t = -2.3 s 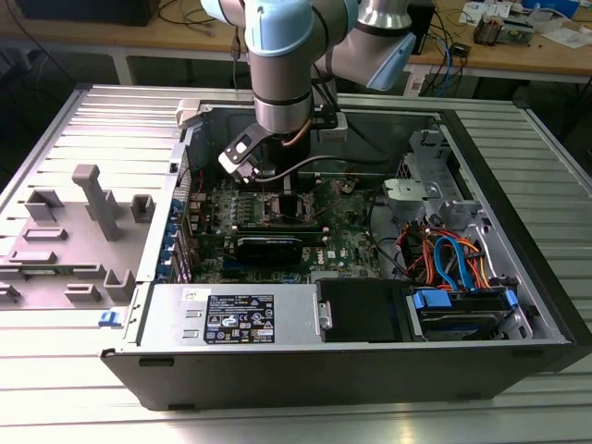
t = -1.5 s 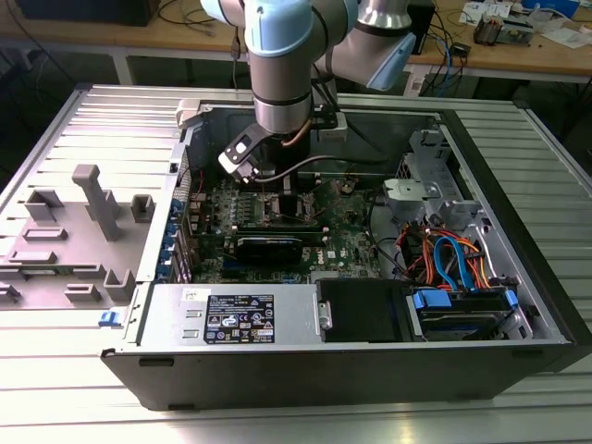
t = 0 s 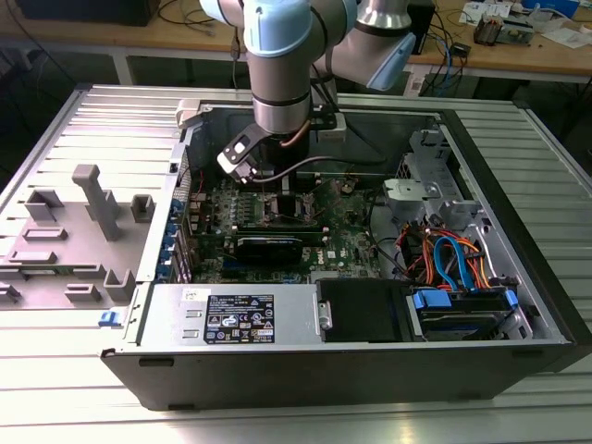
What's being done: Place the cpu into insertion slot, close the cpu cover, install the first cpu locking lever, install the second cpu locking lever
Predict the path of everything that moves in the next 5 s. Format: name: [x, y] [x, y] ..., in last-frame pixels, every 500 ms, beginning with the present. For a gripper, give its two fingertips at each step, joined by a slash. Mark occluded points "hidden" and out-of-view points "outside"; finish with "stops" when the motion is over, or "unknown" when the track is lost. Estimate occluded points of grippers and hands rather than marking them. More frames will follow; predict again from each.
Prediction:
gripper: [289, 220]/[288, 202] [289, 220]/[289, 202] [290, 221]/[289, 200] [289, 221]/[289, 200] [290, 219]/[289, 197] [290, 213]/[290, 192] [291, 209]/[291, 198] [291, 203]/[291, 203] stops

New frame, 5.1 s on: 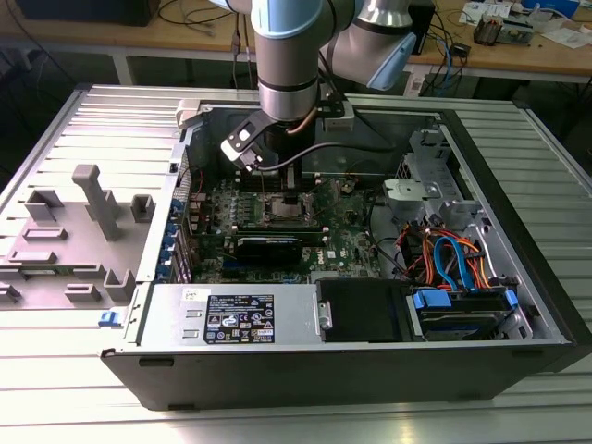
gripper: [291, 203]/[291, 203] [291, 201]/[291, 201] [292, 197]/[292, 196] [292, 195]/[292, 194] [292, 191]/[292, 191] [293, 185]/[293, 184] [293, 181]/[293, 181] [293, 181]/[293, 180] [293, 181]/[293, 181] [295, 181]/[295, 181] [304, 181]/[304, 181]

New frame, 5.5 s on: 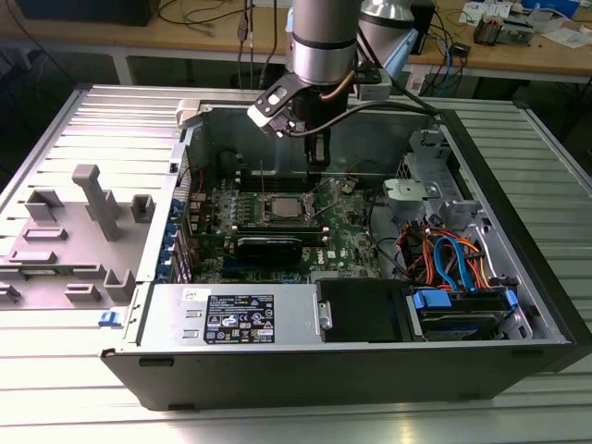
gripper: [314, 181]/[314, 181] [323, 181]/[323, 181] [328, 181]/[328, 181] [329, 181]/[329, 181] [329, 181]/[329, 181] [329, 181]/[329, 181] [333, 181]/[333, 181] [339, 181]/[339, 181] [341, 181]/[341, 181] stops

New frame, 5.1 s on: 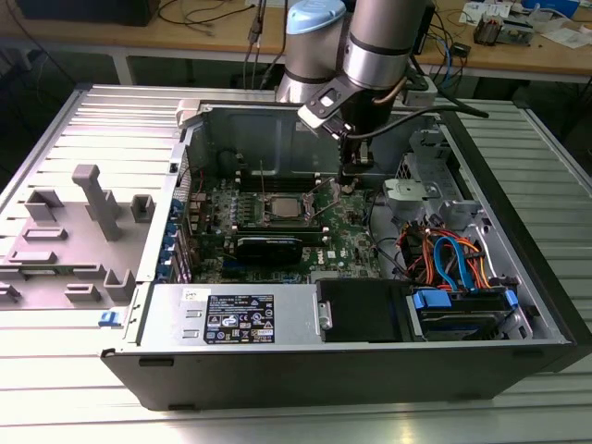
gripper: [344, 183]/[344, 183] [348, 184]/[348, 184] [350, 186]/[350, 186] [350, 189]/[350, 189] [348, 191]/[347, 191] [345, 191]/[345, 191] [341, 191]/[341, 191] [338, 191]/[338, 191] [333, 191]/[333, 191] stops

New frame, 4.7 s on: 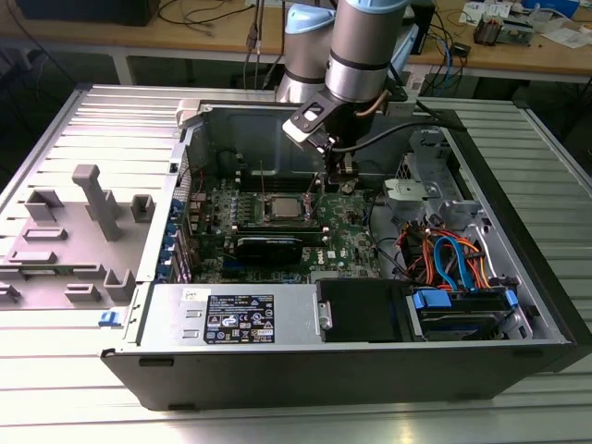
metal CPU socket cover: [315, 194] [315, 194] [315, 194] [312, 194] [310, 194] [308, 193] [300, 198] [289, 206] stops
gripper: [330, 191]/[330, 190] [330, 191]/[330, 190] [328, 191]/[328, 190] [324, 191]/[324, 190] [321, 191]/[321, 190] [319, 191]/[319, 190] [317, 191]/[317, 190] [315, 191]/[315, 190] [304, 193]/[304, 193] [297, 195]/[297, 195] [293, 197]/[293, 196]

